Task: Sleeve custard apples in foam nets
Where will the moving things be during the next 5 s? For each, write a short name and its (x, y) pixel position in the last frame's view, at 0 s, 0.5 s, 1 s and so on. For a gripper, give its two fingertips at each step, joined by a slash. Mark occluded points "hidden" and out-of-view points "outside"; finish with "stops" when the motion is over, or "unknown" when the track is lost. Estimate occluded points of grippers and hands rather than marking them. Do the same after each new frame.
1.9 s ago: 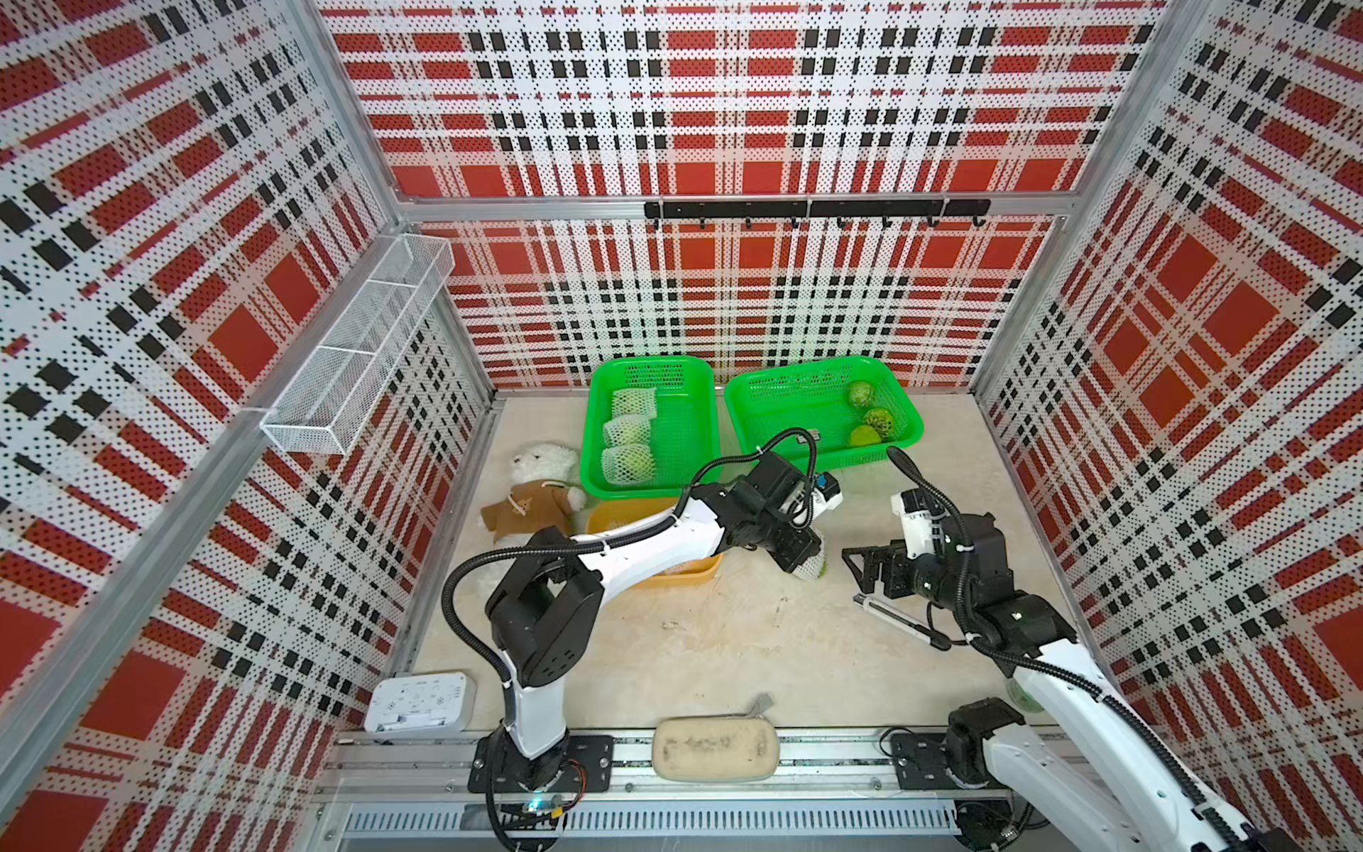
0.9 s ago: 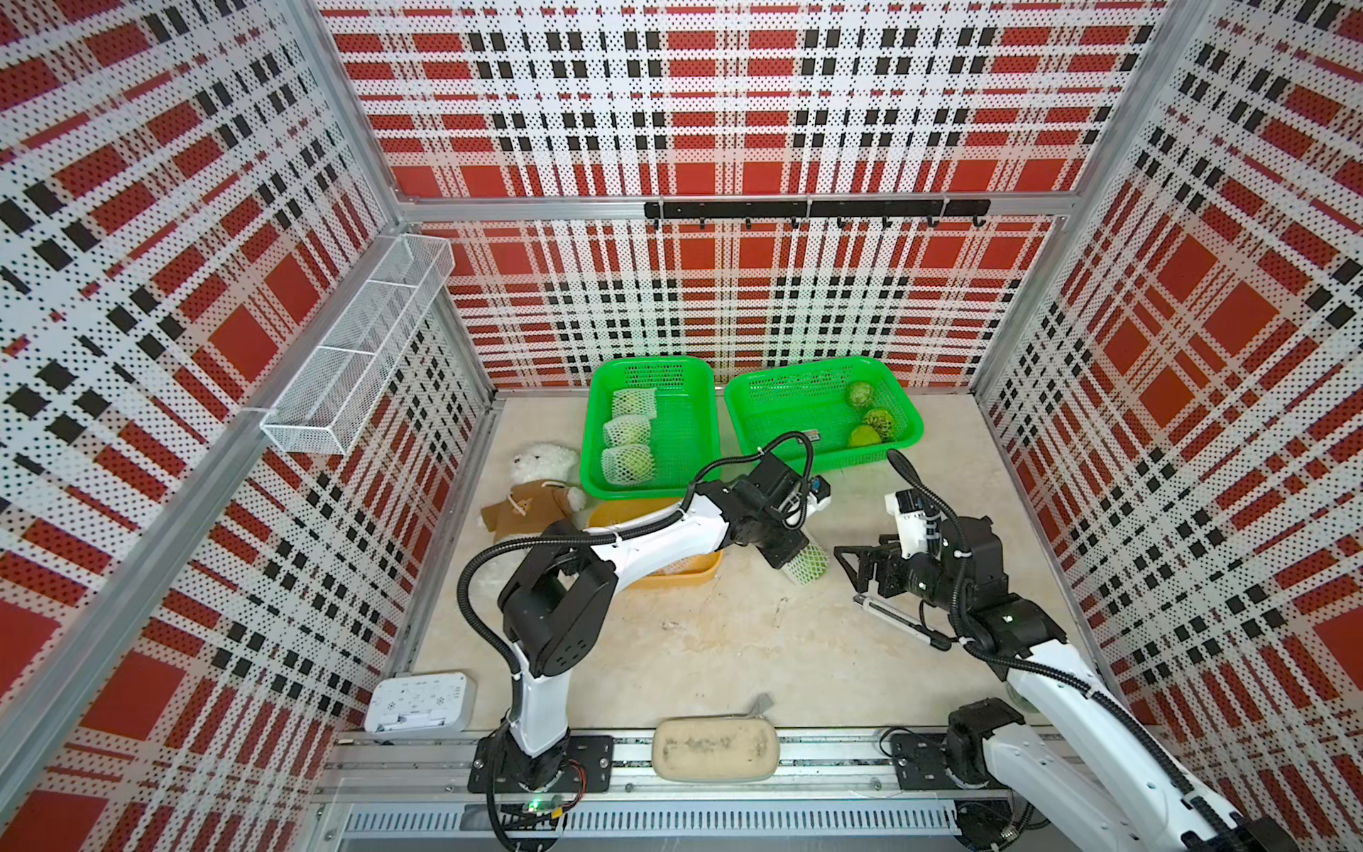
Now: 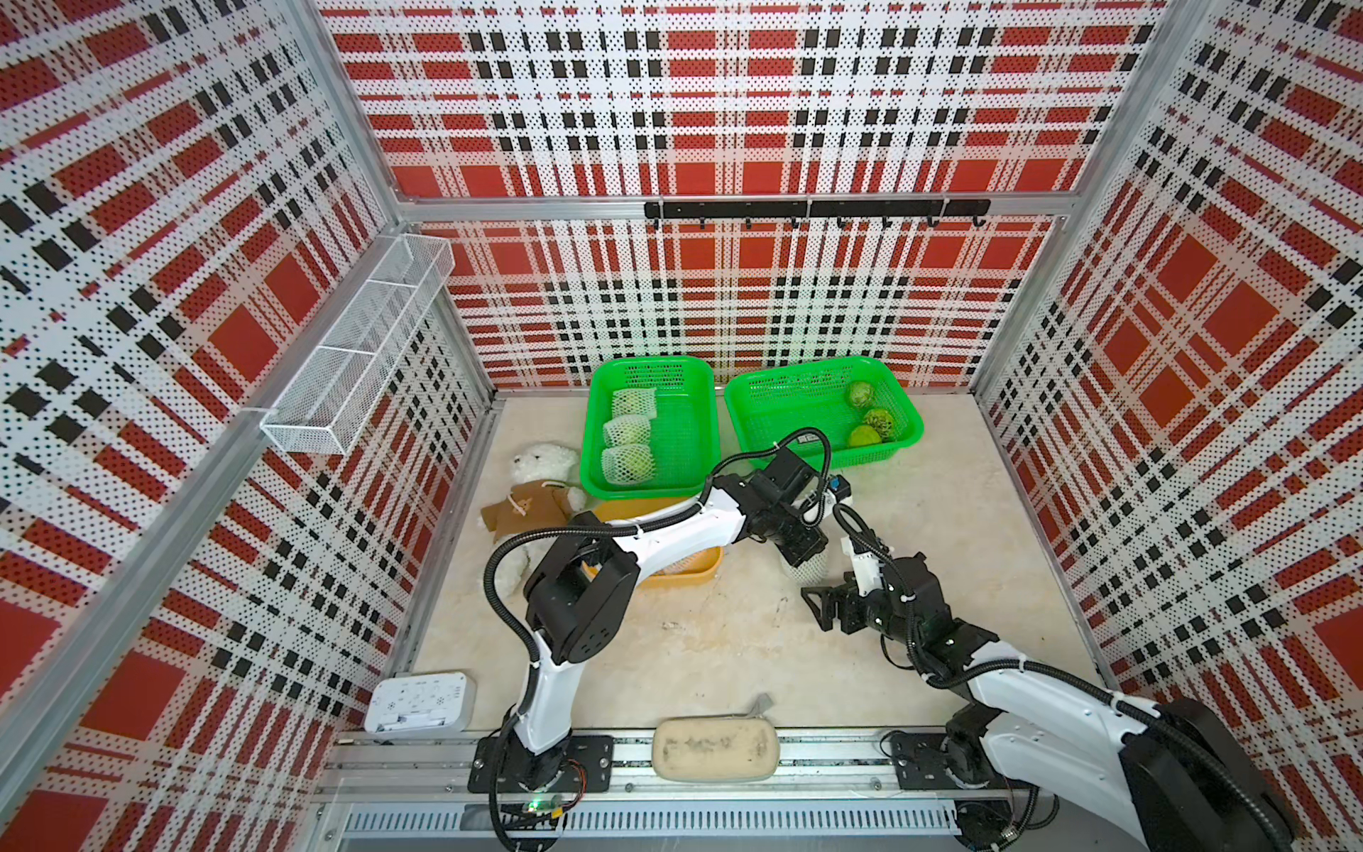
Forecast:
green custard apple: (809, 564) (809, 564) (809, 564) (811, 564) (797, 571) (806, 577) (811, 581) (812, 570) (814, 558) (792, 513) (733, 439)
white foam net: (807, 560) (808, 560) (809, 560) (809, 558) (794, 560) (805, 570) (811, 575) (809, 563) (807, 550) (792, 505) (730, 435)
robot's left gripper: (821, 548)/(822, 549) (813, 550)/(815, 551) (818, 553)/(819, 554) (803, 521)/(826, 548) (784, 496)/(802, 545) (802, 551)/(809, 614) (804, 553)/(815, 609) (806, 554)/(815, 598) (800, 537)/(810, 576) (784, 508)/(800, 539) (711, 441)/(736, 454)
robot's right gripper: (803, 591)/(843, 577) (791, 583)/(832, 565) (790, 568)/(820, 555) (792, 567)/(818, 556) (785, 579)/(805, 568) (803, 573)/(815, 571) (804, 567)/(813, 575) (804, 566)/(813, 576) (808, 530)/(819, 544) (810, 527)/(822, 540) (824, 493)/(846, 500)

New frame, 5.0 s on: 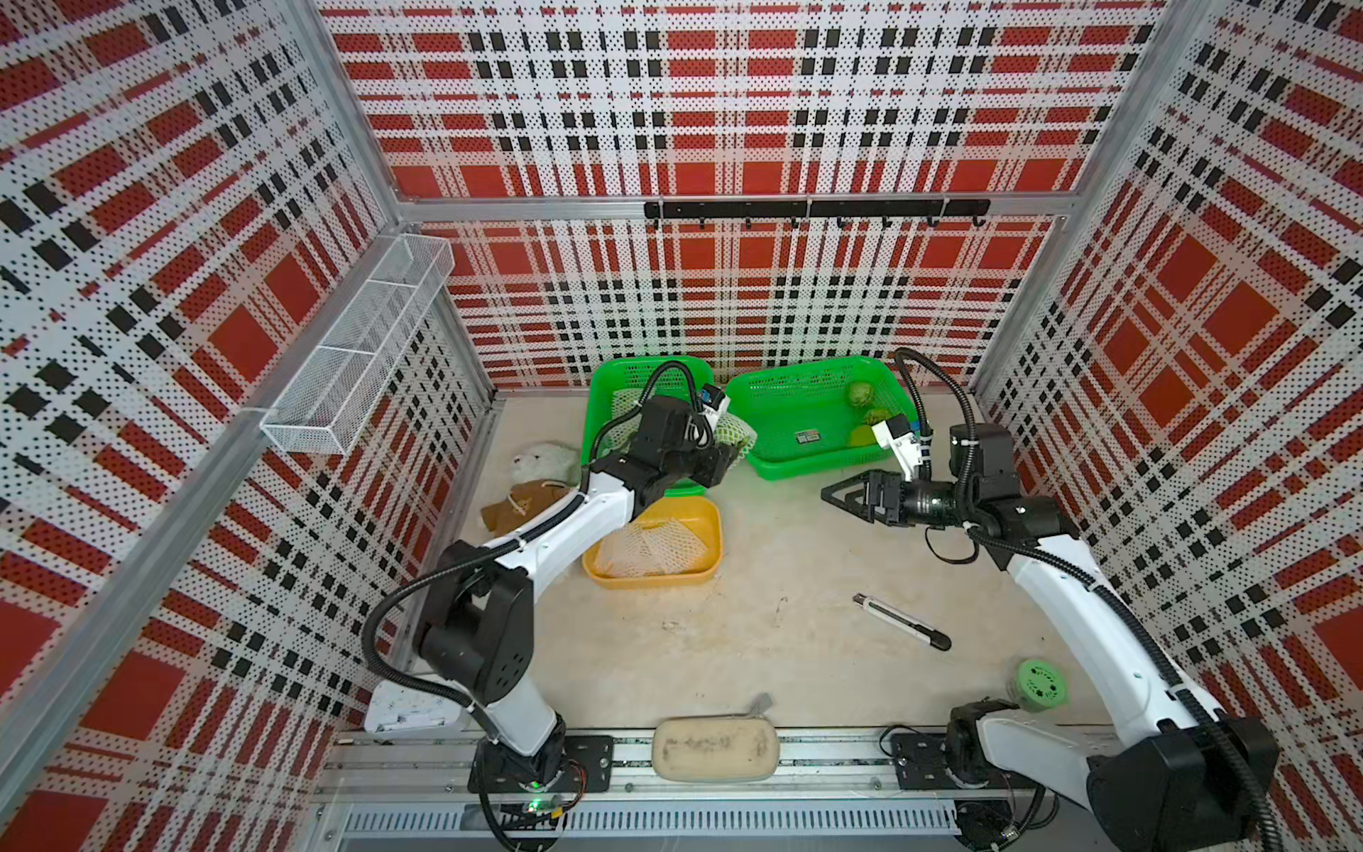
green custard apple: (733, 439) hidden hidden hidden hidden hidden (686, 407) stops
white foam net: (730, 435) hidden hidden hidden hidden hidden (686, 407) stops
green custard apple: (880, 422) (880, 422) (880, 422) (880, 422) hidden hidden hidden hidden (903, 464) hidden hidden
foam-sleeved custard apple: (626, 464) (630, 464) (633, 464) (635, 464) (655, 459) stops
yellow-green custard apple: (865, 439) (865, 439) (865, 439) (865, 439) (865, 439) (865, 439) hidden (880, 483) stops
wide green basket: (822, 415) (822, 415) (822, 415) (823, 415) (824, 416) (825, 419) (832, 434) (842, 452) stops
robot's left gripper: (711, 441)/(736, 454) (681, 421)/(706, 424) (674, 403)/(698, 403) (673, 414)/(696, 413) (668, 418)/(710, 414) (665, 400)/(708, 395) (658, 434)/(702, 430) (656, 448)/(703, 451) (666, 480)/(713, 489) (666, 480)/(713, 490) (654, 507)/(703, 515)
robot's right gripper: (824, 493)/(846, 500) (823, 489)/(852, 493) (820, 485)/(851, 490) (816, 470)/(849, 478) (815, 434)/(853, 443) (816, 426)/(860, 431) (817, 469)/(861, 468) (839, 464)/(889, 461) (878, 463)/(915, 463) (876, 461)/(913, 463) (866, 451)/(898, 450)

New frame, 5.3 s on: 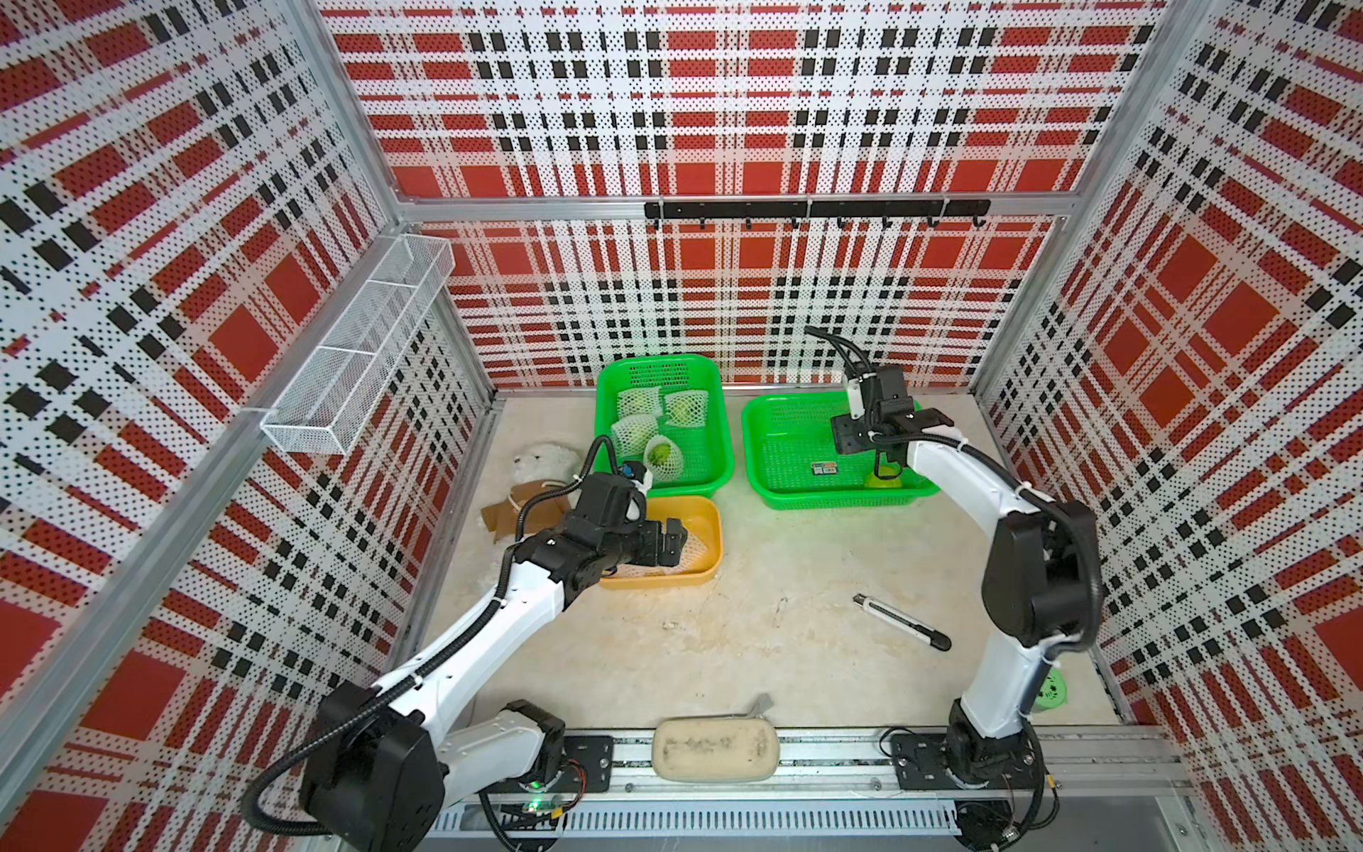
green custard apple: hidden (811, 545) (811, 564) (811, 588) (811, 603) stops
white foam net: (673, 547) (677, 547) (678, 547) (679, 547) (679, 540) (678, 521) (678, 502) (679, 494) (720, 484) (735, 537) (745, 564)
robot's left gripper: (635, 531)/(686, 536) (636, 542)/(669, 540) (647, 534)/(669, 533) (657, 531)/(659, 531) (651, 531)/(670, 529) (658, 496)/(659, 496) (649, 470)/(650, 470) (648, 466)/(649, 466) (642, 463)/(663, 470) (695, 483)/(708, 510) (733, 527)/(740, 547)
robot's right gripper: (838, 432)/(871, 425) (803, 530)/(835, 514) (799, 599)/(829, 583) (780, 584)/(822, 563) (777, 577)/(820, 554) (751, 578)/(785, 555) (711, 535)/(729, 523) (706, 515)/(710, 512) (739, 499)/(741, 498) (767, 547)/(767, 543) (776, 568)/(775, 564)

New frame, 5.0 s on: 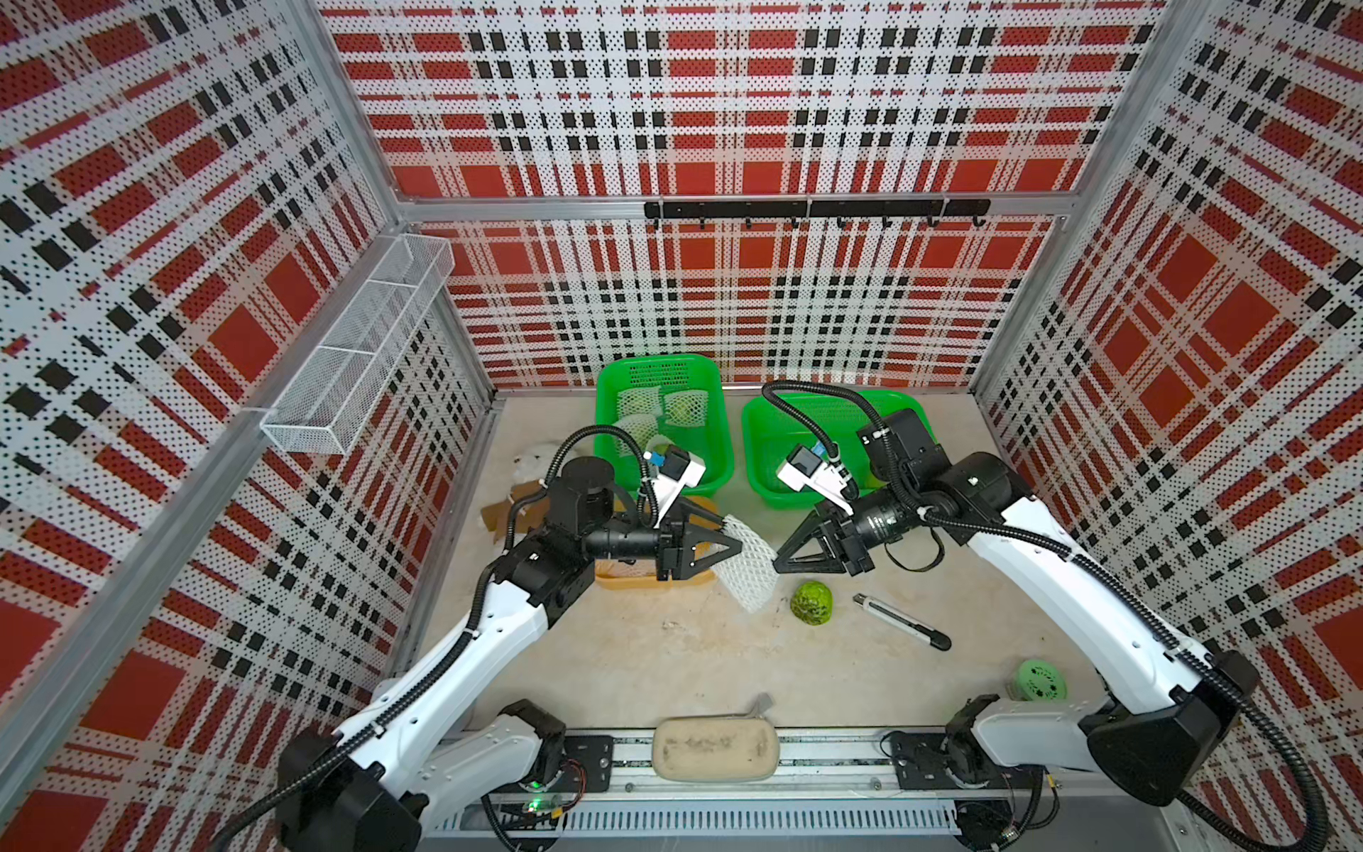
white foam net: (745, 564) (745, 556) (739, 522) (732, 502) (730, 498) (733, 497) (745, 505) (762, 529) (785, 584) (810, 593) (813, 597)
robot's left gripper: (733, 527)/(740, 547) (731, 534)/(732, 536) (715, 502)/(715, 504) (705, 479)/(705, 480) (706, 482)/(705, 484) (715, 491)/(715, 493) (711, 487)/(711, 489) (742, 510)/(743, 511) (775, 576)/(777, 577) (804, 580)/(806, 581) (825, 579)/(827, 580)
robot's right gripper: (776, 568)/(775, 564) (776, 559)/(776, 552) (792, 553)/(798, 527) (785, 529)/(785, 527) (764, 506)/(764, 505) (730, 506)/(730, 502) (726, 522)/(732, 477) (806, 531)/(848, 508) (846, 589)/(903, 590) (843, 599)/(897, 596) (829, 615)/(881, 606)

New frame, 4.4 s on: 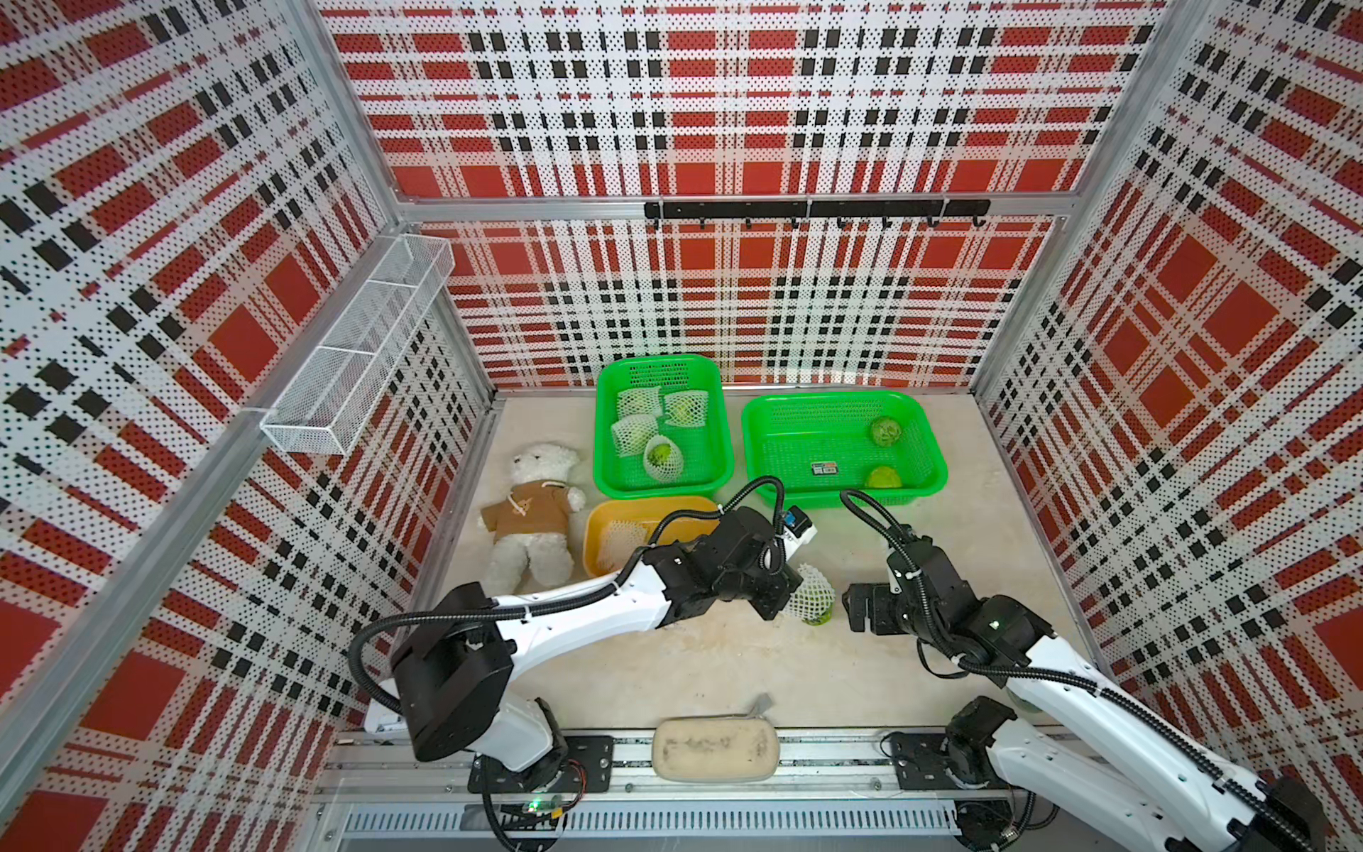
robot's left gripper: (799, 581)/(801, 582) (824, 577)/(825, 579) (818, 587)/(820, 589) (821, 588)/(823, 590) (821, 585)/(823, 587) (821, 579)/(822, 581) (824, 581)/(825, 583) (822, 578)/(827, 582) (784, 559)/(818, 583) (768, 527)/(789, 564) (790, 553)/(792, 612)
robot's right gripper: (845, 597)/(900, 595) (833, 610)/(885, 603) (822, 621)/(871, 607) (794, 618)/(838, 594) (793, 616)/(835, 592) (793, 621)/(835, 596) (795, 610)/(837, 588) (801, 607)/(831, 591) (792, 605)/(820, 586) (781, 606)/(803, 585) (791, 615)/(804, 602)

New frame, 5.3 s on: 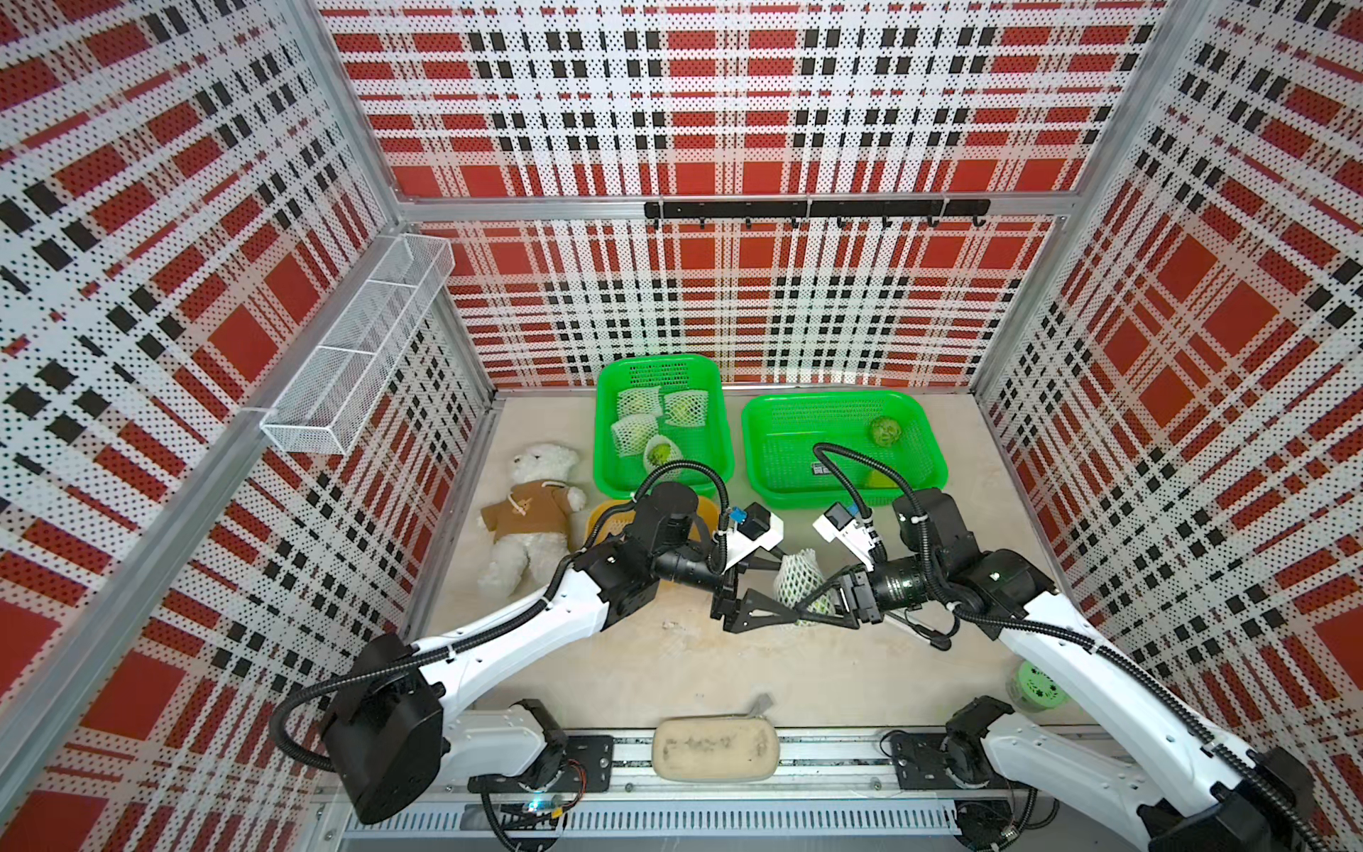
green custard apple: (807, 592) (811, 592) (814, 586) (812, 573) (778, 525) (736, 469) (709, 440) (702, 454) (696, 468) (689, 472) (681, 473)
white foam net: (803, 581) (807, 575) (805, 569) (803, 556) (773, 510) (736, 456) (711, 429) (704, 442) (698, 455) (692, 461) (686, 463)
robot's left gripper: (797, 571)/(796, 620) (805, 566)/(808, 625) (809, 565)/(818, 608) (803, 551)/(817, 591) (779, 527)/(799, 560) (700, 449)/(726, 461) (700, 414)/(720, 430) (701, 436)/(710, 446) (697, 452)/(709, 465) (695, 452)/(715, 478) (681, 457)/(701, 486)
robot's right gripper: (796, 610)/(805, 603) (807, 593)/(816, 596) (806, 586)/(819, 592) (804, 573)/(818, 579) (807, 559)/(827, 566) (819, 552)/(841, 555) (828, 545)/(850, 547) (831, 539)/(853, 542) (829, 533)/(851, 536) stops

